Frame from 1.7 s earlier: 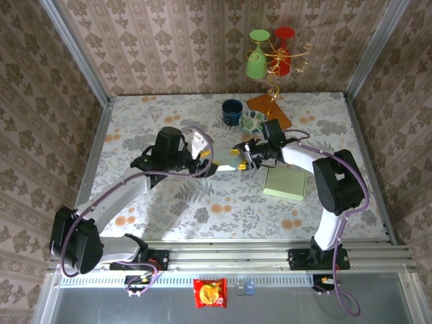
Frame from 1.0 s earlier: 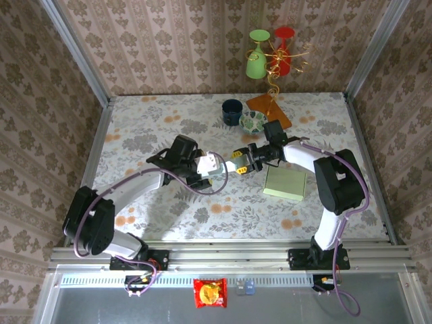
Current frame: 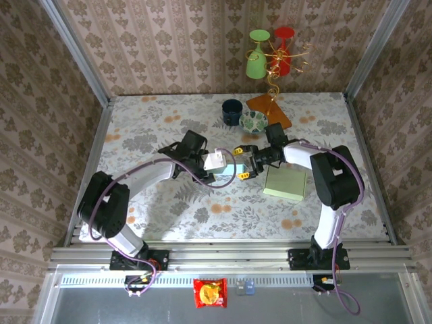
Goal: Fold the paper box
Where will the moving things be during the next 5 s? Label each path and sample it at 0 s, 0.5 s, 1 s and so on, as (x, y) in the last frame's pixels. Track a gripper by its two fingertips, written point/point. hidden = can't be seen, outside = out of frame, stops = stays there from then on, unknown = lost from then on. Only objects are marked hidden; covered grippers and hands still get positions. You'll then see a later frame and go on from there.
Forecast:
robot's right gripper: (232, 157)/(237, 175) (238, 151)/(244, 170) (243, 140)/(249, 157) (255, 144)/(267, 146) (243, 152)/(253, 148) (243, 152)/(248, 150) (244, 151)/(247, 150) stops

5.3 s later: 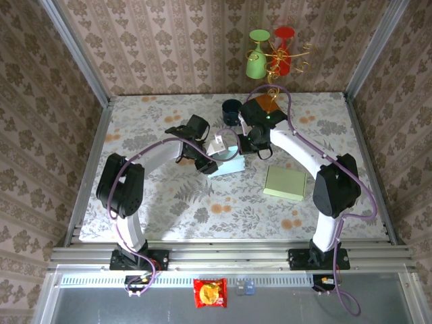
robot's left gripper: (210, 159)/(215, 169) (210, 158)/(216, 169) (209, 154)/(216, 165) (210, 151)/(218, 163) (192, 150)/(201, 155) (191, 158)/(199, 160) (195, 157)/(200, 159) (198, 157)/(201, 158) (200, 157)/(201, 157) stops

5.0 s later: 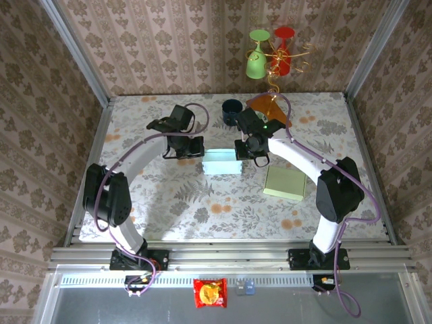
robot's left gripper: (202, 155)/(202, 155) (202, 156)/(202, 156) (202, 158)/(202, 158) (202, 160)/(202, 160) (203, 161)/(203, 161) (203, 161)/(204, 161) (203, 161)/(204, 161) (201, 164)/(205, 164) (197, 162)/(204, 160) (195, 160)/(202, 155) (197, 162)/(203, 158)
robot's right gripper: (242, 156)/(242, 156) (242, 156)/(242, 155) (241, 156)/(242, 156) (240, 157)/(251, 160) (243, 140)/(248, 155) (238, 143)/(242, 160) (239, 148)/(243, 163) (240, 154)/(244, 165) stops

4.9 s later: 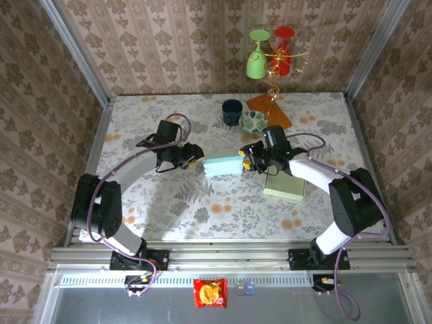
light blue paper box: (223, 166) (224, 165) (225, 165) (225, 165) (226, 165) (227, 166) (227, 171) (226, 181) stops
robot's left gripper: (197, 162)/(203, 157) (198, 163)/(204, 159) (200, 163)/(205, 160) (200, 163)/(205, 160) (201, 163)/(206, 160) (202, 162)/(206, 160) (202, 177)/(207, 176) (198, 182)/(205, 181) (150, 157)/(171, 148) (125, 174)/(148, 163) (125, 179)/(148, 169)
robot's right gripper: (240, 155)/(243, 163) (241, 156)/(244, 164) (242, 157)/(249, 167) (244, 159)/(251, 169) (245, 161)/(250, 170) (245, 161)/(251, 170) (250, 163)/(256, 171) (254, 168)/(264, 179) (313, 159)/(339, 170) (305, 168)/(330, 174) (300, 156)/(324, 160)

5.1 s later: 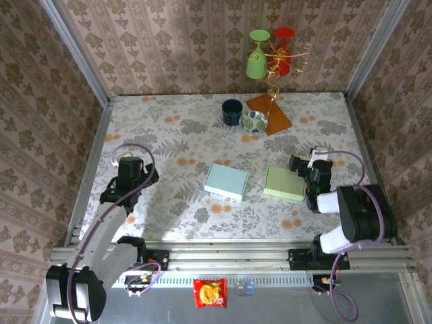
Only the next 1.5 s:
robot's left gripper: (125, 181)/(149, 170) (123, 165)/(147, 161) (128, 163)/(151, 161) (126, 156)/(149, 153)
robot's right gripper: (297, 155)/(320, 158) (293, 147)/(317, 150) stops

